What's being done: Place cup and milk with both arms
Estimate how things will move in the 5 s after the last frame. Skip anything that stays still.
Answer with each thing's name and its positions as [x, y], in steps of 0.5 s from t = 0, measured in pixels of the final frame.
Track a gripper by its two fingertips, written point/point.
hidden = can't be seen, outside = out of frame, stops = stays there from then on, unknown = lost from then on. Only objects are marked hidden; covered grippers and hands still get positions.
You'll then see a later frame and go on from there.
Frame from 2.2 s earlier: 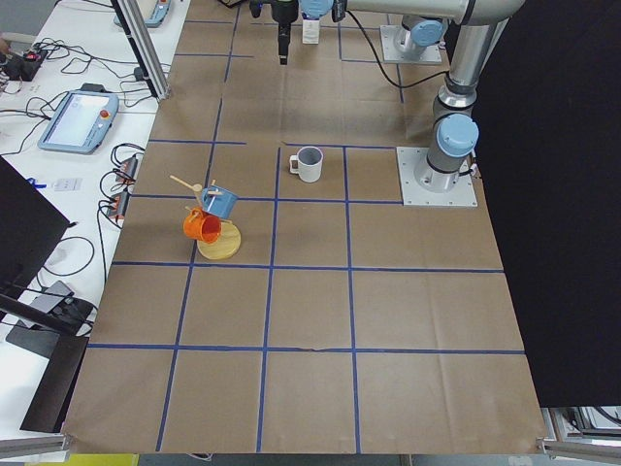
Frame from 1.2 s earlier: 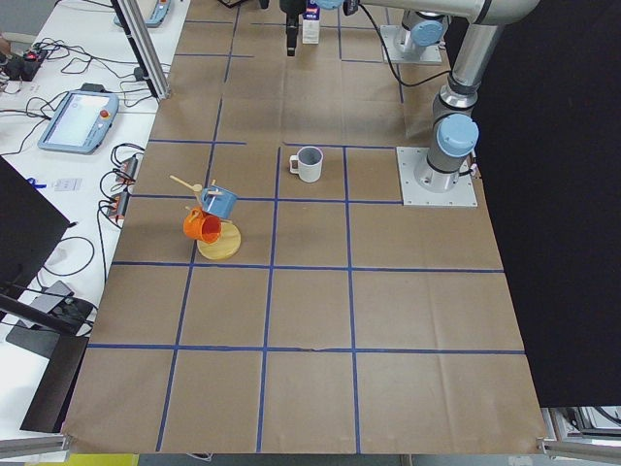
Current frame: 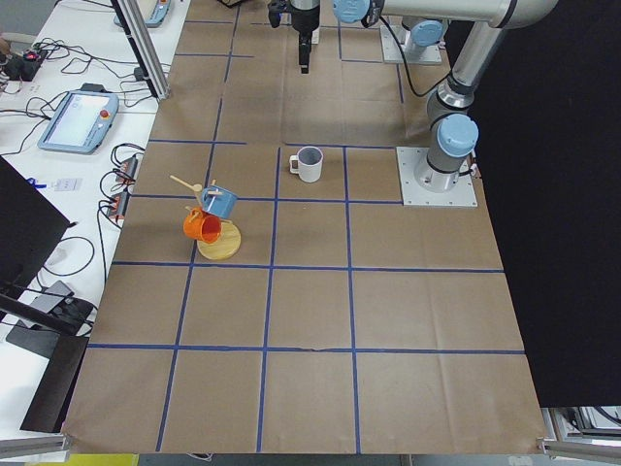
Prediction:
white mug: [308, 164] [308, 164] [308, 164] [308, 164] [308, 164] [308, 164] [308, 164] [309, 165] [306, 162] [292, 148] [271, 119]
robot's left gripper: [305, 72]/[306, 53] [313, 104]/[314, 84] [308, 131]/[310, 111] [306, 150]/[308, 129] [304, 162]/[308, 141] [302, 171]/[305, 150] [307, 178]/[309, 157] [313, 180]/[313, 168] [313, 176]/[313, 175] [297, 156]/[297, 156] [275, 123]/[275, 122]

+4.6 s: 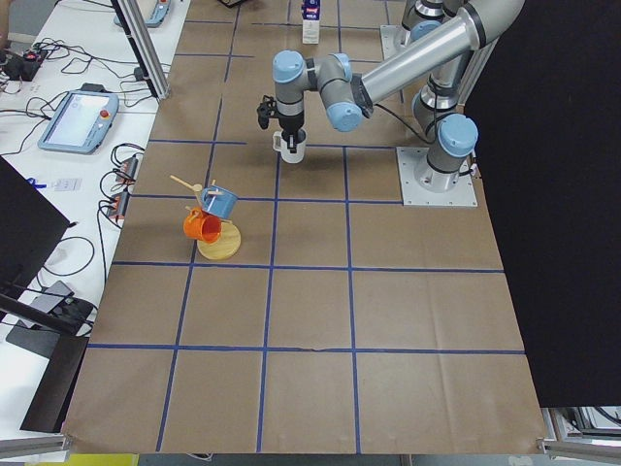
white mug: [290, 146] [268, 115] [251, 94] [245, 92] stops
robot's left gripper: [294, 152]/[294, 151] [272, 118]/[272, 118] [252, 98]/[252, 97] [246, 97]/[246, 96] [247, 99]/[247, 98] [248, 100]/[248, 100] [249, 101]/[249, 100] [249, 102]/[248, 92] [258, 73]/[257, 55] [286, 54]/[288, 36] [314, 70]/[313, 51]

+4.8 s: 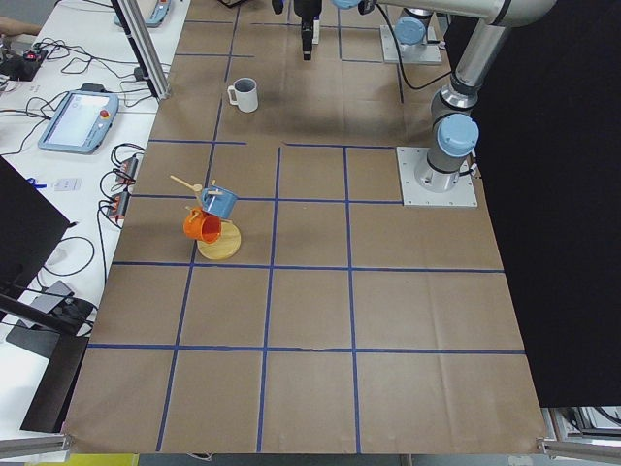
blue and white milk carton: [310, 19] [310, 19] [310, 19] [310, 19] [309, 19] [298, 14] [287, 10] [272, 16] [257, 39] [254, 49] [251, 59]
robot's left gripper: [308, 62]/[308, 43] [320, 81]/[320, 61] [321, 83]/[321, 64] [322, 87]/[321, 69] stops
robot's right gripper: outside outside [308, 2]/outside [309, 7]/outside [310, 6]/outside outside outside [265, 4]/outside [251, 43]/[252, 33] [248, 54]/[249, 45] [244, 57]/[246, 45]

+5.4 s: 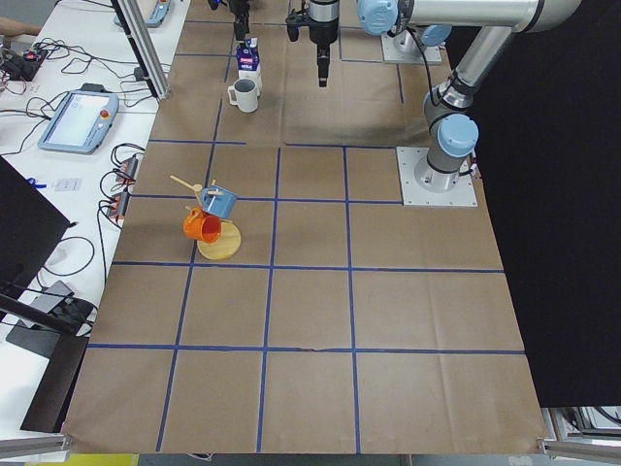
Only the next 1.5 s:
robot's right gripper: [243, 46]/[246, 32] [262, 9]/outside outside outside

